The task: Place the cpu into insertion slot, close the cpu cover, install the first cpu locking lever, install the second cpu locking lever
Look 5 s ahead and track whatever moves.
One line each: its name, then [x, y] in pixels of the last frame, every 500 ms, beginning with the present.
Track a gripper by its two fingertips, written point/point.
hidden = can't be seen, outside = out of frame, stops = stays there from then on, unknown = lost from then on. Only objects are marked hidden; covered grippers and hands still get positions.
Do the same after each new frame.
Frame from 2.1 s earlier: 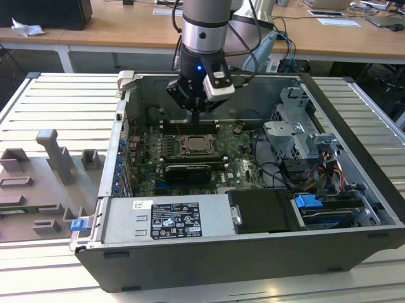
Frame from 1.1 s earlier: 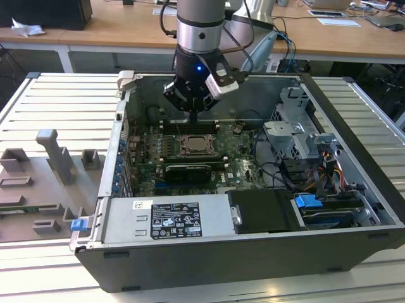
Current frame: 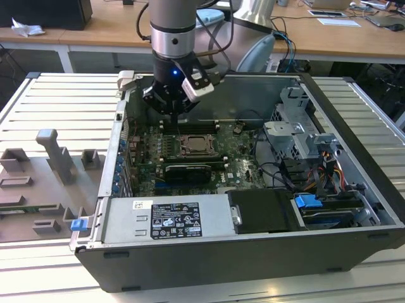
metal cpu locking lever: [178, 129] [178, 129] [178, 129] [179, 128] [181, 128] [183, 128] [189, 129] [194, 129] stops
gripper: [175, 127]/[174, 127] [171, 125]/[171, 125] [170, 124]/[170, 124] [170, 121]/[170, 121] [175, 121]/[175, 121] [179, 121]/[179, 121] [182, 122]/[181, 122] [182, 122]/[182, 122] [182, 120]/[182, 120] [186, 124]/[185, 124] [186, 124]/[186, 124]

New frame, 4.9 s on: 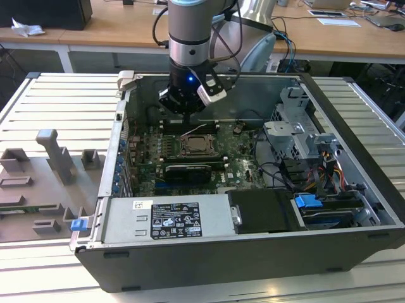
gripper: [186, 124]/[186, 124] [186, 124]/[186, 124] [187, 125]/[187, 125] [192, 126]/[192, 126] [193, 128]/[193, 128] [196, 128]/[196, 128] [198, 129]/[198, 129] [199, 129]/[199, 129] [200, 129]/[200, 129] stops

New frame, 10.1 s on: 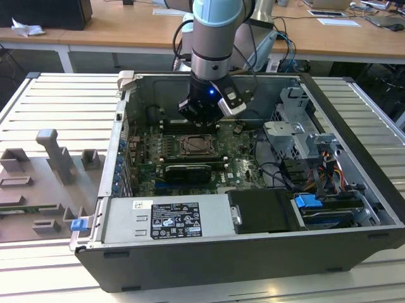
gripper: [203, 133]/[202, 133] [203, 133]/[202, 133] [203, 133]/[203, 133] [203, 133]/[203, 133] [203, 129]/[203, 129] [203, 130]/[203, 130] [204, 134]/[204, 134] [204, 135]/[204, 135] [205, 134]/[204, 134] [205, 138]/[205, 138] [206, 141]/[206, 141]

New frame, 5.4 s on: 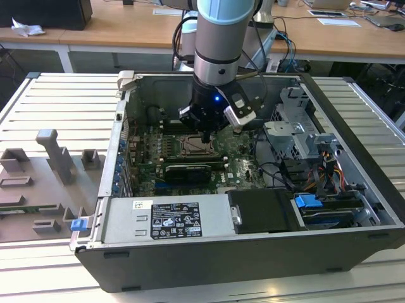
gripper: [206, 142]/[205, 142] [205, 142]/[205, 142] [205, 144]/[205, 144] [204, 148]/[204, 148] [197, 148]/[196, 148] [191, 149]/[191, 149] [190, 150]/[190, 150] stops

